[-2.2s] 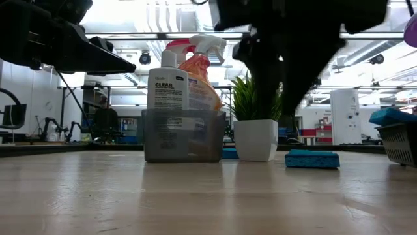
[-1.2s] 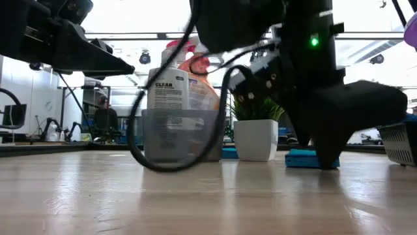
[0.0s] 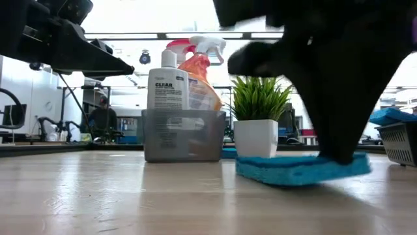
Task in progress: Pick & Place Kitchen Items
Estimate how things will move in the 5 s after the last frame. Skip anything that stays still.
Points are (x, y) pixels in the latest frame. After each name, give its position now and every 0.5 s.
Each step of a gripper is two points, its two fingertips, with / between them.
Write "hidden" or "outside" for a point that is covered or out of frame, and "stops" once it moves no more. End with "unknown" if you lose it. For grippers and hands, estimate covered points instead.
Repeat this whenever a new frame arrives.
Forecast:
blue sponge: (303, 169) (208, 67) (160, 27) hidden hidden hidden hidden hidden hidden hidden hidden
robot's left gripper: (133, 70)/(126, 68) (131, 74)/(123, 70) (97, 61)/(73, 56) (76, 6)/outside outside outside outside outside outside outside outside
robot's right gripper: (338, 158)/(338, 158) (250, 44)/(250, 44) outside outside outside outside outside outside outside outside outside

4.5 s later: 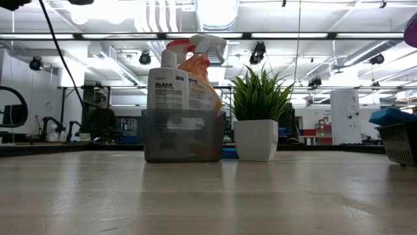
blue sponge: hidden hidden hidden hidden hidden hidden hidden hidden hidden (328, 11) (386, 30)
robot's left gripper: outside outside outside outside outside outside outside outside (98, 13)/(72, 12) (103, 48)/(81, 50) (125, 81)/(115, 86)
robot's right gripper: outside outside outside outside outside outside outside outside outside (330, 4)/(330, 4) (403, 16)/(402, 17)

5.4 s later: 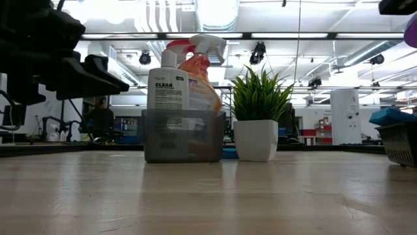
robot's left gripper: (128, 87)/(120, 91) (125, 98)/(116, 101) (124, 101)/(115, 104) (124, 101)/(115, 104) (124, 101)/(115, 104) (124, 102)/(115, 105) (123, 105)/(114, 108) (124, 56)/(112, 51) (97, 29)/(82, 19) (97, 55)/(86, 49) (98, 58)/(87, 53)
robot's right gripper: outside outside outside outside outside outside/(416, 104) outside/(384, 86) outside outside/(262, 2) (246, 50)/(250, 55) (239, 88)/(242, 91)

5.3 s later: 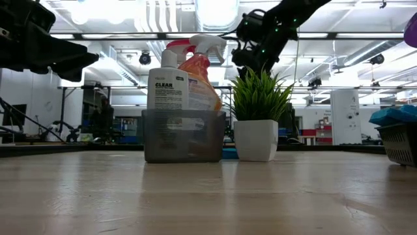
robot's right gripper: (236, 98)/(241, 101) (240, 111)/(240, 111) (240, 112)/(240, 112) (212, 55)/(212, 55) (209, 26)/(209, 26) outside (243, 9)/(243, 9) (256, 34)/(256, 34) (250, 82)/(250, 82) (240, 107)/(240, 107) (235, 125)/(235, 125)

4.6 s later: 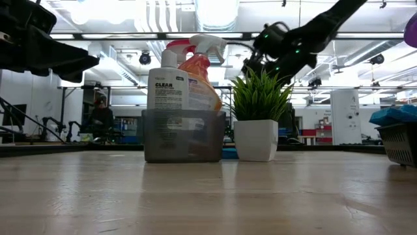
blue sponge: (233, 153) (233, 153) (233, 153) (233, 153) (233, 153) (233, 153) (238, 153) (246, 152) (265, 152) (272, 153) (272, 153)
robot's right gripper: (238, 112)/(238, 112) (235, 126)/(235, 126) (238, 141)/(238, 141) (241, 143)/(241, 143) (254, 148)/(254, 148) (237, 135)/(237, 136) (235, 145)/(235, 145) (248, 152)/(248, 152) (266, 149)/(266, 149) (269, 122)/(269, 122) (278, 88)/(278, 88)

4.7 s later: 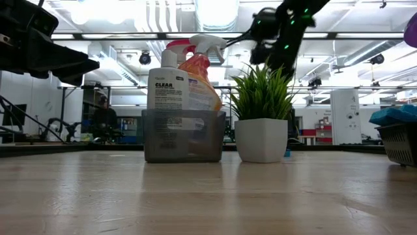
blue sponge: (272, 153) (272, 153) (272, 153) (272, 153) (273, 153) (281, 153) (291, 153) stops
robot's right gripper: (269, 102)/(269, 102) (281, 91)/(281, 91) (284, 119)/(278, 121) (282, 143)/(275, 144) (282, 155)/(276, 155) (288, 155)/(288, 155) (305, 150)/(305, 150) (292, 131)/(292, 131) (295, 136)/(291, 138) (293, 146)/(288, 146) (296, 158)/(291, 152)

